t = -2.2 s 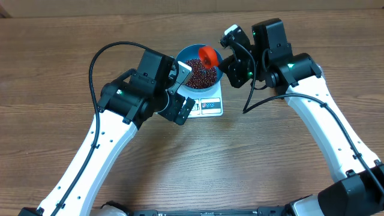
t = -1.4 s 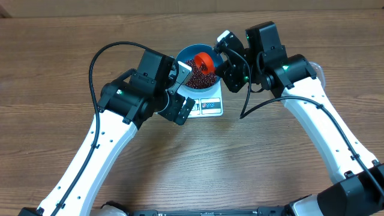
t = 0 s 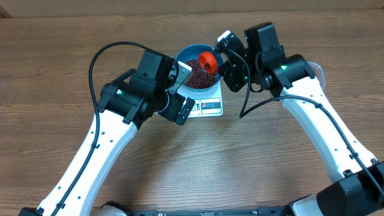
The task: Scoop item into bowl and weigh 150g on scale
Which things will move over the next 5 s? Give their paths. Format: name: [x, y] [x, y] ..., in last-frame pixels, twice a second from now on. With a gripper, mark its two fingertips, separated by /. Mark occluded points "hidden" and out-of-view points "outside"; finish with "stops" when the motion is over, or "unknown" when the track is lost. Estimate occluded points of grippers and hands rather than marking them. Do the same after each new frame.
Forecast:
red scoop with blue handle: [212, 64] [211, 65] [236, 52] [232, 55] [218, 63] [213, 62] [214, 62] [215, 61] [215, 61] [214, 63] [212, 64]
robot's right gripper: [221, 70]/[221, 70] [221, 70]/[221, 70] [250, 58]/[250, 58] [250, 59]/[250, 59] [229, 67]/[229, 67] [221, 68]/[221, 68] [223, 68]/[223, 68] [223, 67]/[223, 67] [223, 67]/[223, 67] [223, 70]/[223, 70] [220, 69]/[221, 69]

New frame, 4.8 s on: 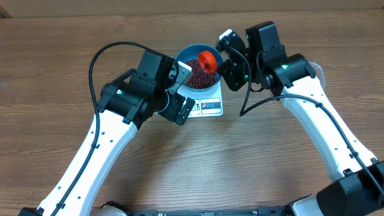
red scoop with blue handle: [212, 64] [215, 62] [223, 58] [267, 61] [312, 64] hidden hidden [296, 77] [292, 84] [293, 86] hidden
robot's right gripper: [220, 69]/[221, 69] [220, 69]/[220, 69] [232, 63]/[232, 63] [256, 56]/[257, 56] [315, 69]/[315, 69] [314, 75]/[314, 75] [307, 75]/[307, 75] [305, 78]/[305, 78] [295, 88]/[312, 101] [303, 100]/[322, 112] [254, 89]/[276, 87]

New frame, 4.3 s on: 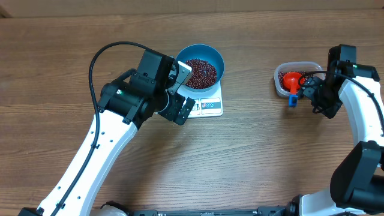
robot's right gripper: [301, 97]/[320, 110] [291, 85]/[313, 93] [227, 105]/[246, 93] [222, 108]/[246, 92] [222, 108]/[246, 92] [222, 108]/[246, 92] [226, 107]/[250, 87] [239, 139]/[265, 116] [243, 140]/[271, 120] [245, 138]/[273, 120] [246, 137]/[275, 119]

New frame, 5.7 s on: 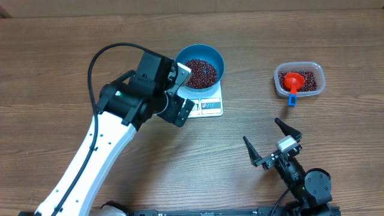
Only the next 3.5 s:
robot's left gripper: [160, 93]/[188, 109] [117, 118]/[153, 129] [121, 134]/[150, 137] [124, 124]/[152, 130] stops

